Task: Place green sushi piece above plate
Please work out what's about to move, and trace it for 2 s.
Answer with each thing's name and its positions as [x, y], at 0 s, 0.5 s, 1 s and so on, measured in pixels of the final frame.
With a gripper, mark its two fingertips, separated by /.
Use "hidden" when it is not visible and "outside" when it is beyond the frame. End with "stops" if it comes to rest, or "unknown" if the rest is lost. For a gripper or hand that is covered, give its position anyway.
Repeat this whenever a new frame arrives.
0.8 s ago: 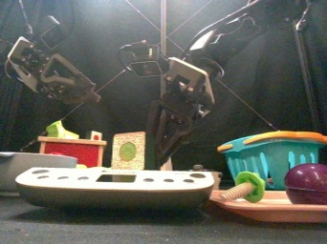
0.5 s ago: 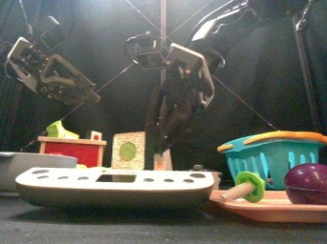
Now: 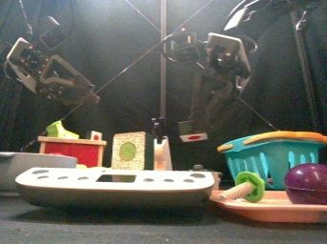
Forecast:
green sushi piece with red center: [193, 131] [217, 153] [231, 172] [229, 182] [229, 183]
right gripper: [197, 128]/[204, 133] [224, 155]/[224, 157] [239, 176]/[234, 176] [239, 184]/[234, 183] [239, 184]/[234, 183]

